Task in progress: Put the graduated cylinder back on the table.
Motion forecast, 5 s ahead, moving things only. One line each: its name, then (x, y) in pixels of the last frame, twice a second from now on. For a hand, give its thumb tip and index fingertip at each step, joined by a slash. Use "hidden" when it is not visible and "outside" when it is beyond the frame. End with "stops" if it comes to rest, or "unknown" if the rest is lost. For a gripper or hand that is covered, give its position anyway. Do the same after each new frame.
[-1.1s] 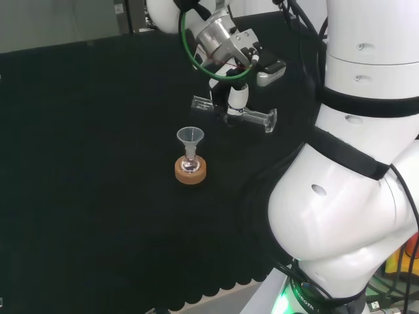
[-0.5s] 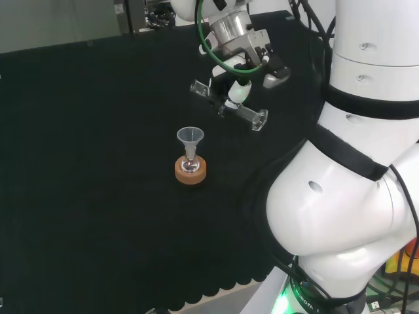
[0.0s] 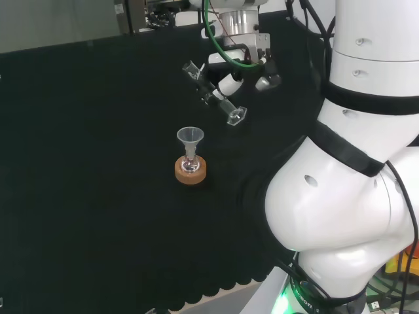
clear graduated cylinder: (213, 92) (202, 88) (192, 86) (187, 86) (184, 84) (181, 86) (180, 89) stops
white and black robot hand: (207, 100)/(200, 83) (195, 96)/(189, 79) (186, 92)/(181, 77) (182, 91)/(177, 77) (179, 90)/(174, 77) (176, 92)/(172, 79) (175, 95)/(169, 82) (176, 96)/(167, 82) (182, 88)/(172, 70) (188, 81)/(177, 58) (193, 75)/(181, 48)

